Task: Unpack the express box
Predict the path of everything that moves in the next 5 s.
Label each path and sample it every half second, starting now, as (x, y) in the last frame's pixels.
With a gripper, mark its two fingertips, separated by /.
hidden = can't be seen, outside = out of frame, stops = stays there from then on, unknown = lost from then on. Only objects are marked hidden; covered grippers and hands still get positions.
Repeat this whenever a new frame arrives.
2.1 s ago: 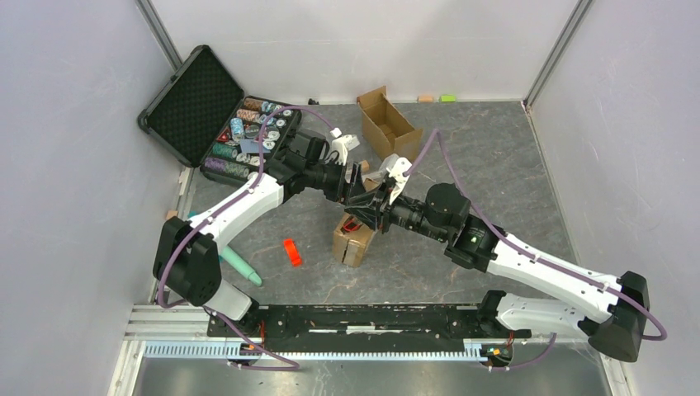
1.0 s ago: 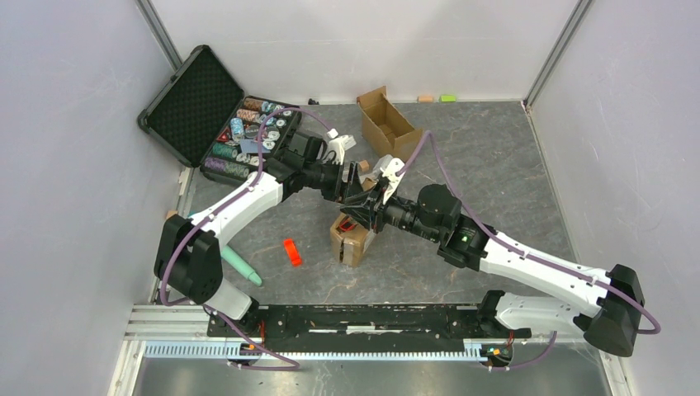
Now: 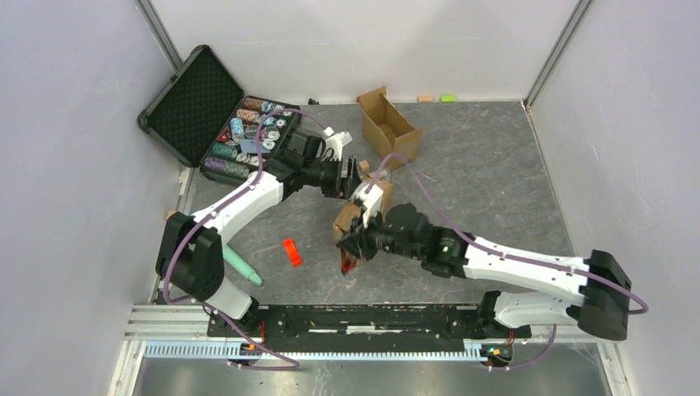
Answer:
red utility knife: (349, 257) (358, 256) (357, 225) (361, 219) (363, 222) (362, 222) (358, 225) (358, 225) (356, 219) (361, 217) (363, 215)
robot's right gripper: (339, 240)/(342, 237) (342, 238)/(345, 234) (345, 207)/(348, 203) (348, 204)/(351, 199) (352, 207)/(354, 203) (350, 207)/(353, 203) (347, 211)/(350, 206) (347, 213)/(350, 208) (344, 201)/(347, 197) (351, 199)/(354, 195) (353, 197)/(356, 194)

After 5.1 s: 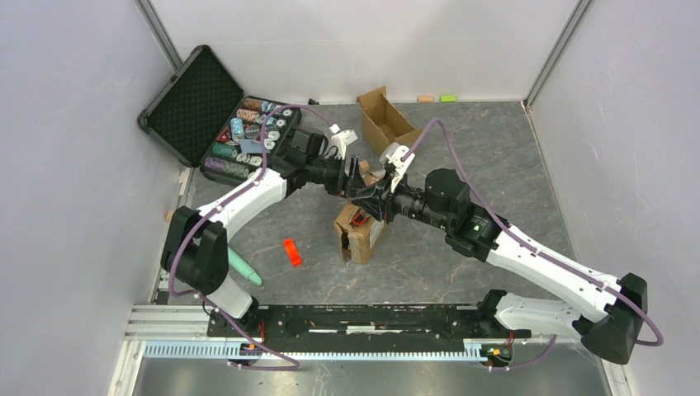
red utility knife: (363, 214) (365, 214) (367, 213) (370, 214) (368, 212) (365, 213) (364, 216) (364, 217) (364, 217) (363, 217) (362, 229)
robot's right gripper: (353, 198)/(356, 194) (354, 197)/(357, 194) (359, 195)/(362, 192) (363, 195)/(366, 192) (360, 194)/(363, 191) (354, 193)/(356, 189) (354, 199)/(356, 195) (354, 199)/(356, 195) (353, 201)/(355, 196) (352, 202)/(353, 197) (351, 213)/(353, 209)

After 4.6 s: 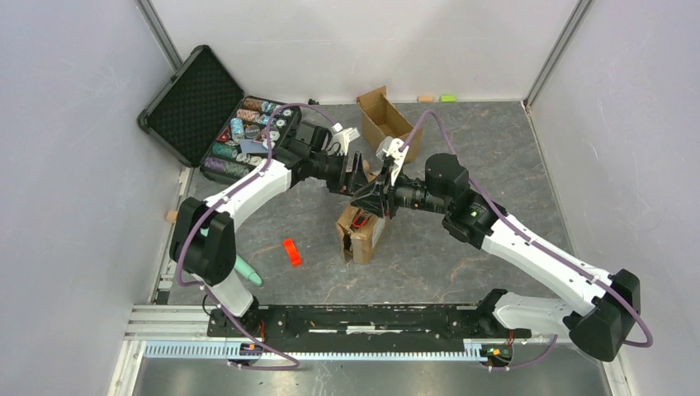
taped cardboard express box: (364, 218) (363, 220) (366, 220) (370, 219) (372, 218) (372, 218) (369, 218) (361, 227) (354, 239) (352, 244) (350, 245)
red utility knife: (362, 218) (362, 229) (371, 234) (394, 226) (431, 207) (447, 206) hidden hidden hidden hidden (440, 203)
robot's left gripper: (361, 196)/(375, 196) (362, 195)/(376, 196) (361, 193)/(375, 194) (361, 188)/(375, 189) (339, 161)/(359, 167) (330, 235)/(354, 248) (348, 233)/(359, 238) (376, 211)/(376, 211) (382, 206)/(382, 206) (365, 215)/(365, 215) (367, 210)/(367, 210)
robot's right gripper: (351, 201)/(353, 197) (351, 212)/(353, 208) (356, 222)/(358, 217) (374, 194)/(377, 190) (432, 212)/(436, 211) (412, 195)/(440, 197) (386, 206)/(410, 208) (342, 200)/(363, 194) (389, 200)/(417, 196) (377, 206)/(405, 196) (369, 233)/(385, 223)

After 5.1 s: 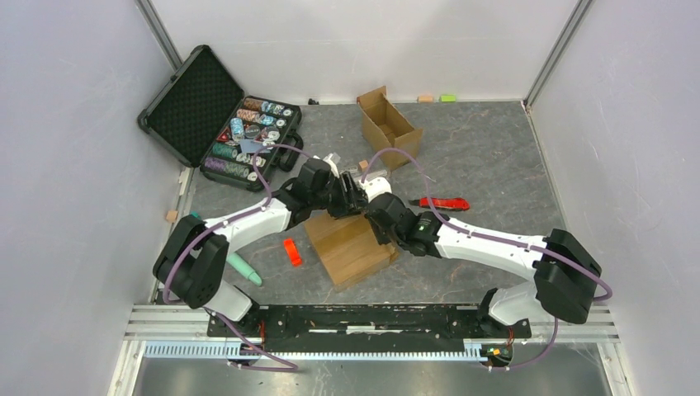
taped cardboard express box: (350, 245) (363, 216) (379, 163) (364, 171) (363, 175) (368, 168) (356, 164) (368, 163) (382, 168) (368, 200) (351, 224)
robot's left gripper: (361, 211)/(372, 206) (318, 179)/(336, 168) (309, 217)/(325, 201) (325, 210)/(338, 193) (333, 177)/(352, 168) (328, 184)/(352, 176) (320, 186)/(345, 179) (323, 190)/(346, 183) (306, 185)/(328, 175) (329, 191)/(348, 184) (344, 188)/(363, 182)
robot's right gripper: (378, 226)/(378, 226) (390, 214)/(390, 214) (372, 168)/(372, 168) (359, 166)/(359, 166) (374, 201)/(374, 201) (383, 186)/(383, 186) (377, 178)/(377, 178) (386, 182)/(386, 182) (412, 179)/(412, 179) (384, 198)/(384, 198) (361, 202)/(377, 199)

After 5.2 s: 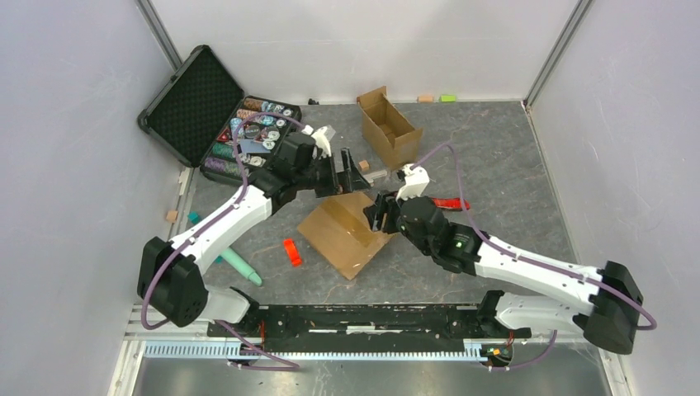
taped cardboard express box: (345, 232) (342, 230) (340, 228) (346, 224) (352, 222) (358, 218) (362, 211) (361, 207) (346, 199) (346, 179) (384, 155)
white rectangular hang-tab package: hidden hidden hidden hidden hidden hidden hidden (372, 212) (380, 209) (399, 216) (392, 241)
robot's left gripper: (347, 190)/(369, 187) (358, 241)/(385, 258) (359, 242)/(366, 247) (358, 230)/(358, 230) (366, 226)/(366, 226) (380, 219)/(380, 219) (387, 217)/(387, 217) (361, 205)/(361, 205) (348, 199)/(348, 199) (340, 179)/(340, 179) (379, 154)/(379, 154)
robot's right gripper: (366, 207)/(385, 204) (415, 222)/(439, 225) (407, 232)/(422, 234) (382, 234)/(389, 235) (364, 229)/(369, 229) (362, 215)/(371, 216) (359, 207)/(361, 207) (366, 201)/(366, 201) (385, 204)/(385, 204) (403, 216)/(403, 216) (407, 213)/(430, 213)

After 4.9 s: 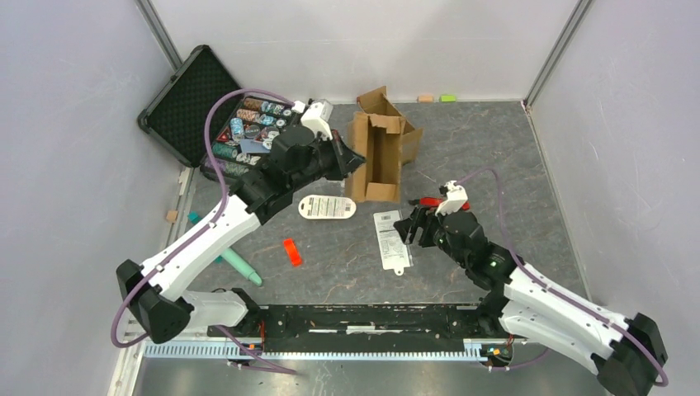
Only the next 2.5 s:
taped cardboard express box: (373, 158) (434, 142) (467, 145) (506, 199) (487, 239) (485, 242)
empty open-top cardboard box: (389, 128) (389, 128) (402, 131) stops
robot's left gripper: (365, 159)/(365, 159) (442, 143)/(442, 143) (476, 143)/(476, 143) (500, 198)/(500, 198) (485, 219)/(486, 219) (446, 209)/(467, 205)
robot's right gripper: (396, 222)/(418, 221) (443, 193)/(472, 199) (450, 191)/(481, 197) (474, 175)/(505, 182) (457, 175)/(490, 180) (442, 175)/(476, 177)

